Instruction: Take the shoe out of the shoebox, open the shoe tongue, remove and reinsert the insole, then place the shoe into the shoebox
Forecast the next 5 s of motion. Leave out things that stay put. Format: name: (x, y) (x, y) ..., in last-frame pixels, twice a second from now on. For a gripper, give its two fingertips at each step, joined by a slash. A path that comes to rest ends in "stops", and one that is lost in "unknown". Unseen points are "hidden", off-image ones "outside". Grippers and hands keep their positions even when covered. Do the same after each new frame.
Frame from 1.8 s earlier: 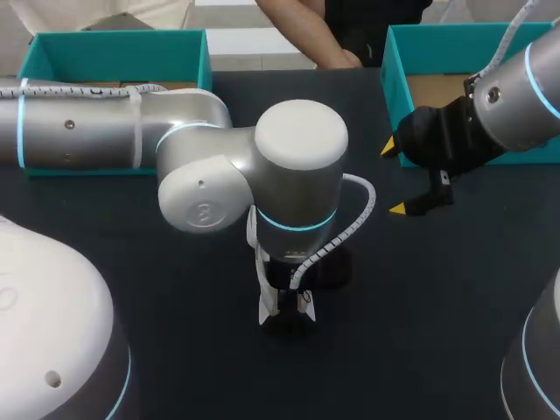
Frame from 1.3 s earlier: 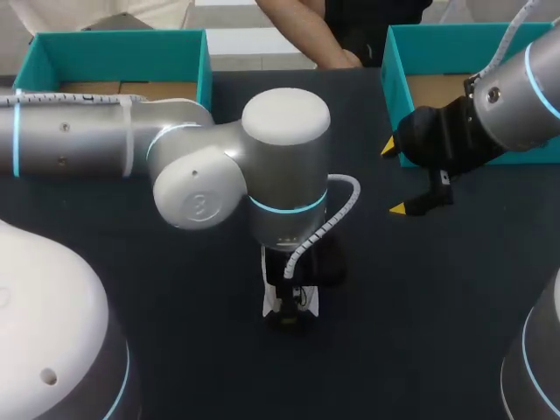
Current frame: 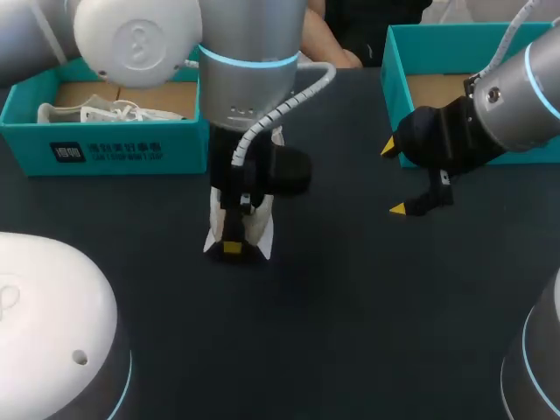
beige sneaker: (243, 185) (149, 140) (69, 103) (48, 98) (33, 74) (27, 48) (31, 30) (34, 21) (40, 19) (50, 18) (63, 22)
robot's left gripper: (238, 250)/(237, 257) (149, 186)/(147, 191) (43, 149)/(40, 153) (24, 141)/(22, 145) (1, 117)/outside (1, 87)/outside (5, 66)/(3, 69) (20, 50)/(17, 53) (19, 50)/(16, 52) (6, 35)/(0, 38) (4, 35)/outside

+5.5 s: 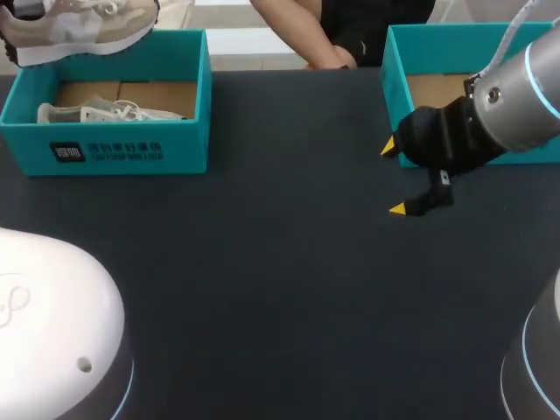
beige sneaker: (77, 27) (79, 39) (100, 55) (110, 68) (119, 80) (121, 83) (124, 87) stops
robot's left gripper: (3, 34)/outside (4, 38)/outside (32, 55)/(25, 54) (49, 72)/(43, 71) (60, 88)/(54, 87) (68, 93)/(59, 92) (78, 94)/(53, 91) (79, 74)/(57, 73) (70, 79)/(50, 79) (69, 94)/(26, 95) (70, 105)/(28, 105)

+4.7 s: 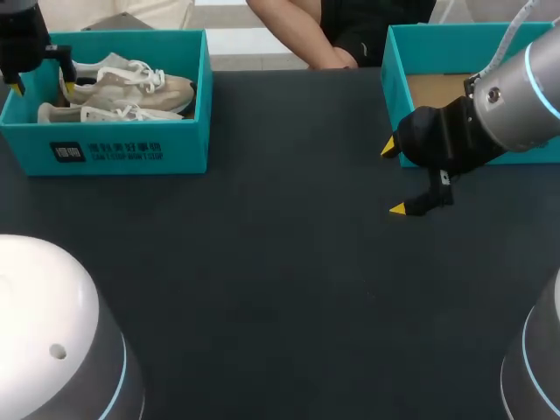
white sneaker with navy logo: (110, 128) (110, 128) (110, 128) (110, 125) (109, 123) (101, 109) (85, 72) (80, 63) (117, 92) (164, 127) (211, 163)
robot's left gripper: (69, 95)/(25, 97) (68, 109)/(34, 109) (59, 119)/(22, 120) (61, 128)/(29, 128) (48, 130)/(41, 129) (34, 109)/(28, 108) (8, 67)/(2, 67) (0, 58)/outside (10, 63)/(4, 62) (59, 107)/(53, 106) (124, 151)/(118, 150)

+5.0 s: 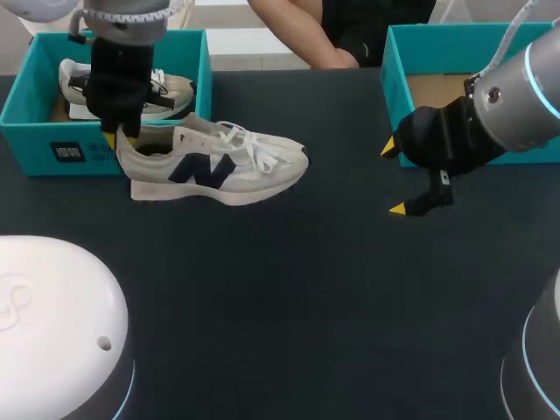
white sneaker with navy logo: (211, 163) (235, 183) (261, 199) (286, 225) (294, 253) (293, 266) stops
robot's left gripper: (124, 151)/(118, 150) (133, 158)/(127, 156) (160, 175)/(154, 174) (199, 215)/(193, 215) (213, 249)/(207, 249) (212, 261)/(207, 261) (233, 261)/(208, 259) (234, 235)/(183, 244) (209, 225)/(159, 244) (176, 232)/(134, 264) (156, 224)/(129, 266)

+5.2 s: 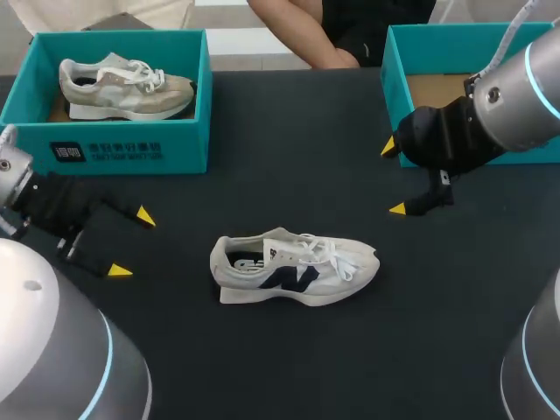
robot's left gripper: (152, 232)/(132, 275) (138, 243)/(131, 282) (135, 248)/(132, 287) (133, 246)/(130, 285) (147, 241)/(145, 281) (190, 241)/(188, 281) (212, 249)/(210, 289) (224, 257)/(223, 296) (236, 259)/(235, 298) stops

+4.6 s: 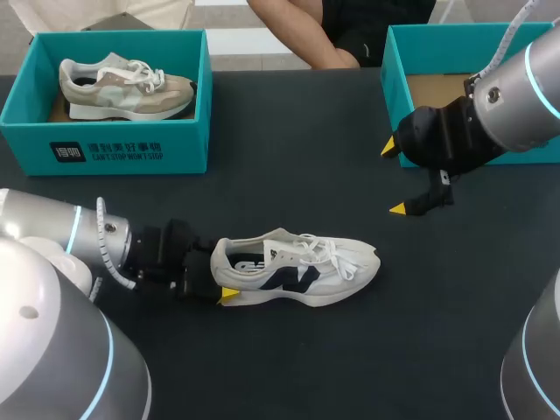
robot's right gripper: (395, 212)/(387, 162) (379, 220)/(380, 172) (329, 229)/(355, 188) (297, 224)/(340, 199) (262, 242)/(310, 225) (247, 250)/(295, 232) (247, 255)/(294, 246) (264, 260)/(310, 248) (276, 258)/(314, 245) (287, 249)/(293, 247) (316, 236)/(318, 235)

